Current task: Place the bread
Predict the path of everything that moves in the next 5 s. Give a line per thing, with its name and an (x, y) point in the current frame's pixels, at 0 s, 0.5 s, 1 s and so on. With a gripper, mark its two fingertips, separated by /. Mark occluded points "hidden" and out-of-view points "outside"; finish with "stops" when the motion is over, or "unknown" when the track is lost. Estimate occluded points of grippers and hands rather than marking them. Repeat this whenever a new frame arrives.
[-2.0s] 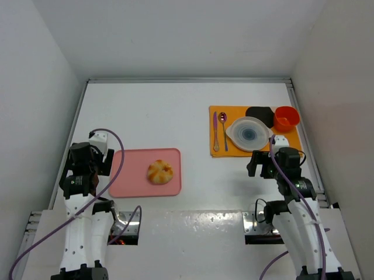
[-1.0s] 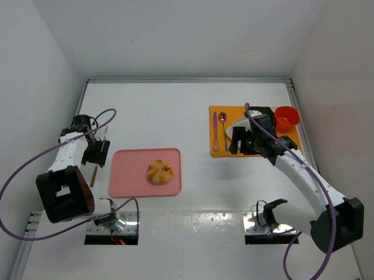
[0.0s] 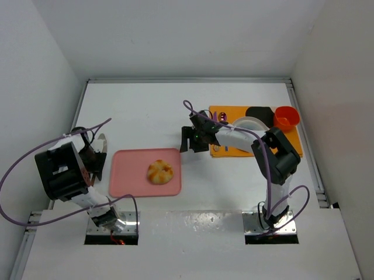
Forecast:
round bread roll: (160, 172) (160, 172) (161, 172) (163, 170) (167, 171) (172, 175) (173, 178) (173, 175) (176, 170) (201, 138) (230, 124)
metal spatula with wooden handle: (98, 159) (98, 159) (102, 133) (127, 163) (130, 162) (146, 172) (154, 176) (147, 174) (152, 170) (176, 140) (210, 127)
robot's left gripper: (91, 179)/(101, 179) (93, 180)/(93, 180) (83, 154)/(85, 155) (103, 166)/(103, 168) (93, 162)/(93, 164) (113, 166)/(113, 168) (128, 172)/(128, 174) (128, 175)/(127, 177) (130, 172)/(130, 174) (159, 144)/(159, 146) (196, 136)/(196, 137)
robot's right gripper: (182, 150)/(195, 150) (177, 154)/(188, 154) (182, 155)/(184, 155) (183, 154)/(184, 154) (186, 154)/(187, 154) (186, 155)/(187, 155) (187, 156)/(187, 156) (187, 156)/(188, 156) (184, 140)/(192, 142) (240, 121)/(249, 127) (265, 146)/(274, 153)

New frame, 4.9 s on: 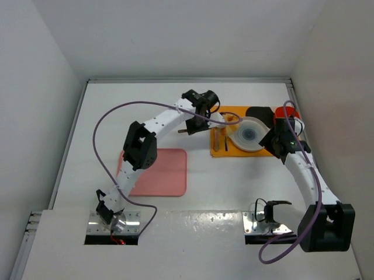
round bread roll: (227, 124) (242, 124) (247, 131) (248, 128) (247, 123) (248, 124) (249, 129) stops
metal spatula with wooden handle: (207, 127) (221, 128) (229, 134) (231, 126) (230, 119) (228, 121) (228, 124) (227, 123) (226, 121) (226, 106) (206, 100)
robot's left gripper: (191, 133)/(191, 135) (205, 132)/(206, 134) (211, 133)/(211, 134) (215, 122)/(214, 123) (211, 107)/(210, 108) (213, 116)/(212, 118) (213, 120)/(212, 122) (212, 119)/(211, 120) (211, 113)/(210, 114) (206, 98)/(205, 99) (194, 94)/(194, 96)
robot's right gripper: (264, 143)/(272, 150) (265, 152)/(273, 158) (266, 152)/(274, 158) (267, 152)/(275, 158) (266, 151)/(274, 157) (266, 152)/(273, 157) (262, 153)/(268, 158) (262, 148)/(269, 153) stops

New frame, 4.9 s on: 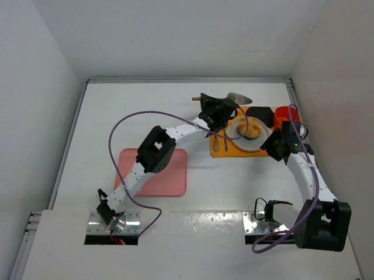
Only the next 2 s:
metal spatula with wooden handle: (223, 99) (138, 105) (127, 121) (123, 129) (123, 129)
robot's left gripper: (201, 94)/(201, 96) (116, 117)/(117, 118) (107, 145)/(109, 146) (106, 146)/(115, 150) (103, 140)/(118, 147)
robot's right gripper: (262, 147)/(269, 153) (260, 150)/(267, 155) (254, 157)/(267, 166) (252, 168)/(270, 179) (252, 176)/(270, 188)

